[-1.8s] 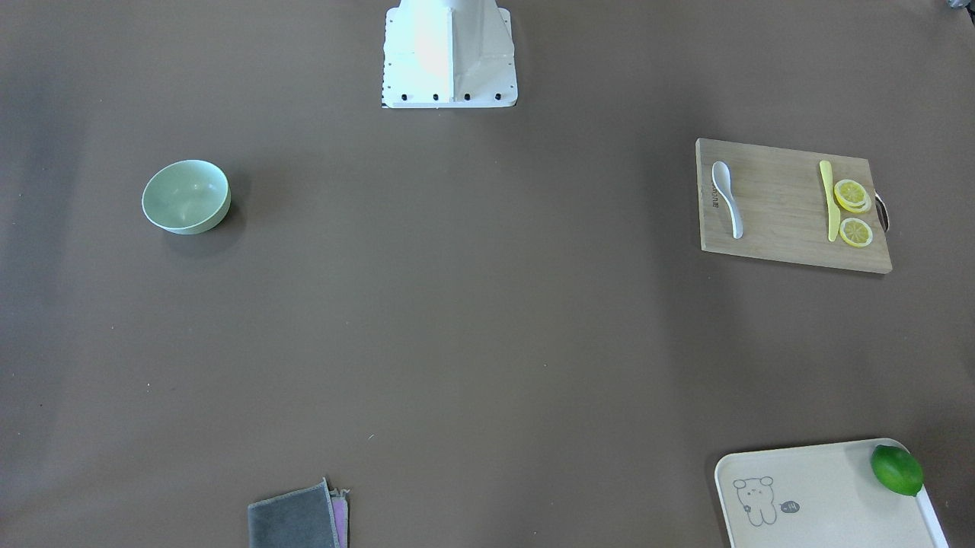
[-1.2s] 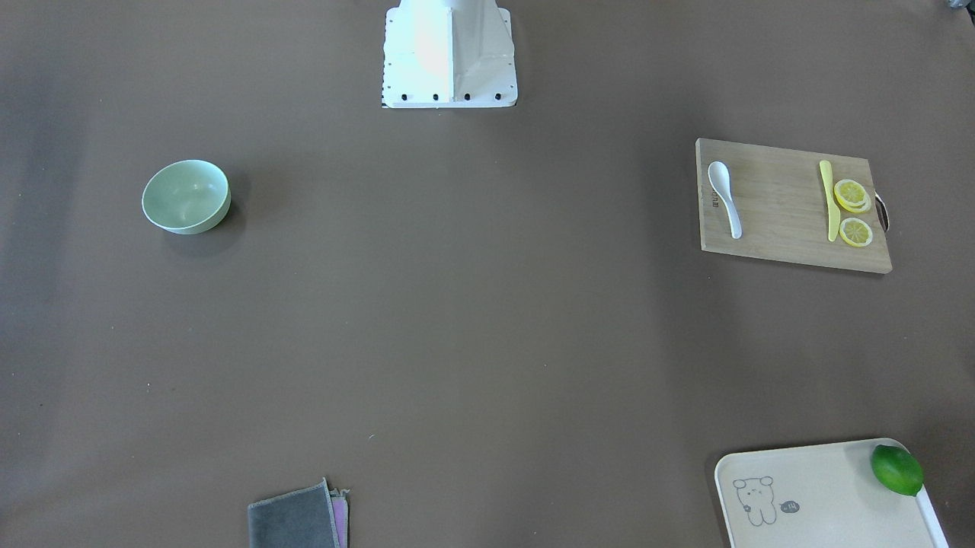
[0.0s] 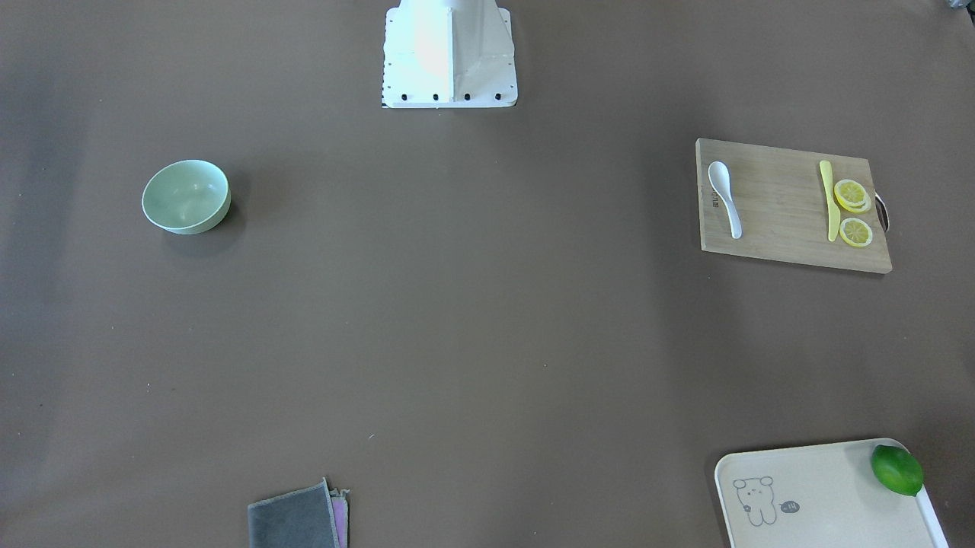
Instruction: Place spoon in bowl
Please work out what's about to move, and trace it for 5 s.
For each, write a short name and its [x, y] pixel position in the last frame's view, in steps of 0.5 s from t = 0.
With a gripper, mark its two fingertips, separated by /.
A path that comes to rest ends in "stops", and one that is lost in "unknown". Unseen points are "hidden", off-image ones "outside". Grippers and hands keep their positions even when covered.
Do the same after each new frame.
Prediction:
robot's left gripper: outside outside outside outside outside outside outside outside outside outside/[938, 269] outside/[918, 274]
robot's right gripper: outside outside outside outside outside outside outside outside outside [30, 256]/outside [137, 238]/[84, 259]

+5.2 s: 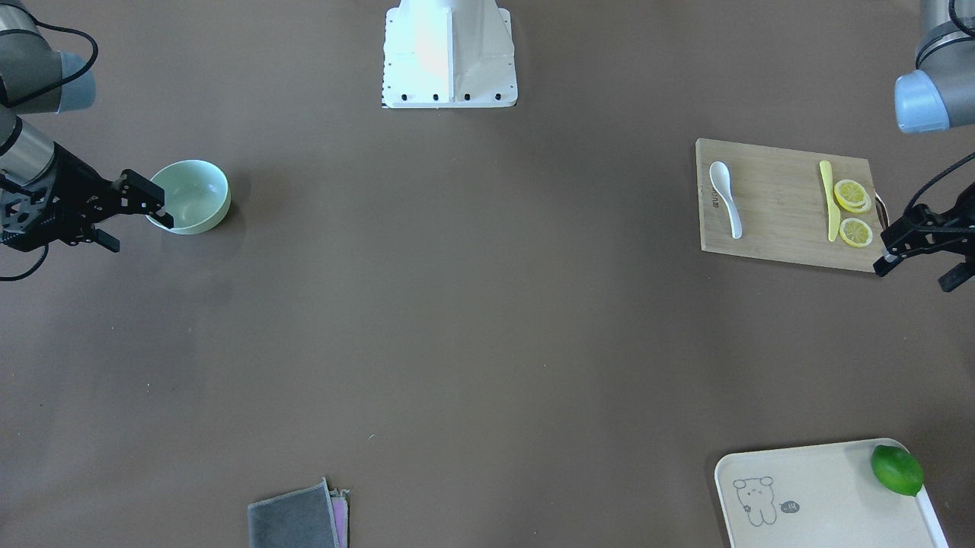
pale green bowl: [186, 196] [186, 196] [199, 197] [213, 197] [237, 201] [318, 219] [398, 238] [469, 254] stops
robot's left gripper: [943, 287]/[881, 273] [921, 287]/[860, 272] [919, 288]/[859, 272] [919, 289]/[858, 273] [918, 290]/[857, 273] [917, 294]/[856, 277] [917, 294]/[856, 277] [907, 293]/[847, 276] [823, 267]/[770, 254] [786, 231]/[737, 229] [765, 221]/[719, 223]
robot's right gripper: [171, 227]/[120, 249] [187, 213]/[139, 235] [178, 211]/[137, 228] [171, 219]/[166, 221] [226, 227]/[224, 228] [330, 260]/[328, 261] [400, 273]/[398, 274] [432, 269]/[430, 270] [442, 275]/[423, 280] [421, 282]/[365, 295] [340, 297]/[281, 315]

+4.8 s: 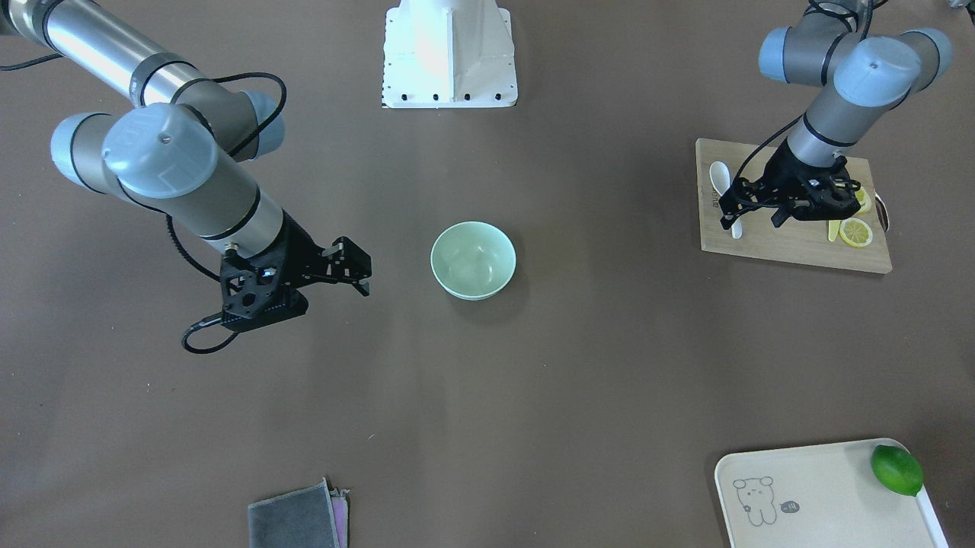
white spoon: [727, 196] [727, 196] [727, 196] [733, 184] [658, 208] [581, 233] [518, 253] [480, 258] [468, 247] stops
robot's left gripper: [773, 225]/[725, 226] [755, 218]/[711, 219] [737, 218]/[717, 218] [734, 198]/[731, 198] [687, 213]/[685, 213] [580, 236]/[577, 235] [519, 289]/[516, 289] [475, 271]/[472, 271] [470, 267]/[462, 265] [513, 291]/[460, 282] [595, 325]/[537, 309]
robot's right gripper: [364, 292]/[306, 310] [323, 301]/[264, 320] [319, 301]/[260, 320] [321, 298]/[262, 317] [303, 297]/[243, 316] [234, 309]/[173, 324] [142, 317]/[76, 327] [115, 315]/[50, 324] [91, 314]/[26, 319] [86, 313]/[20, 317] [63, 309]/outside

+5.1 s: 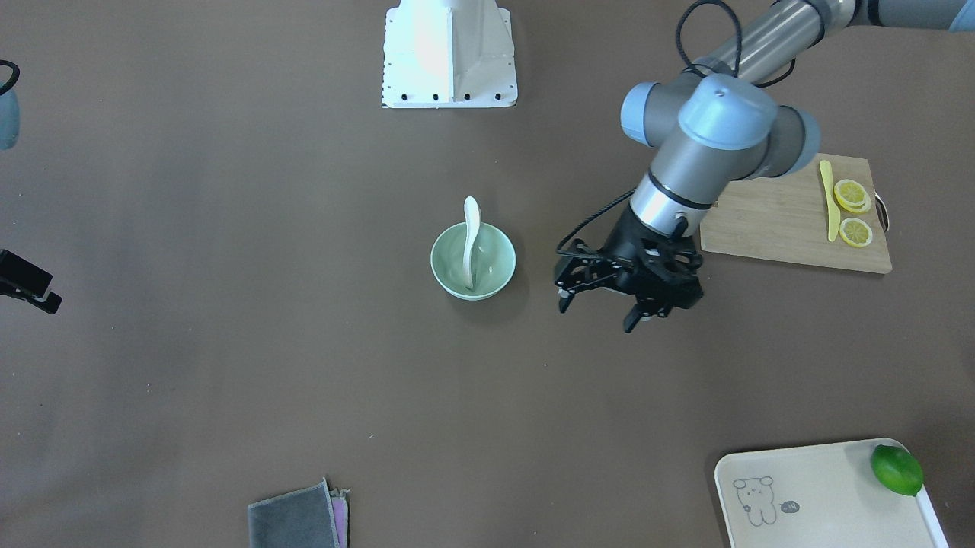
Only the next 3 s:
robot's left gripper: [625, 328]/[566, 310] [853, 335]/[784, 311] outside/[926, 294] outside outside stops
robot's right gripper: [56, 307]/outside [13, 276]/outside outside outside outside outside outside

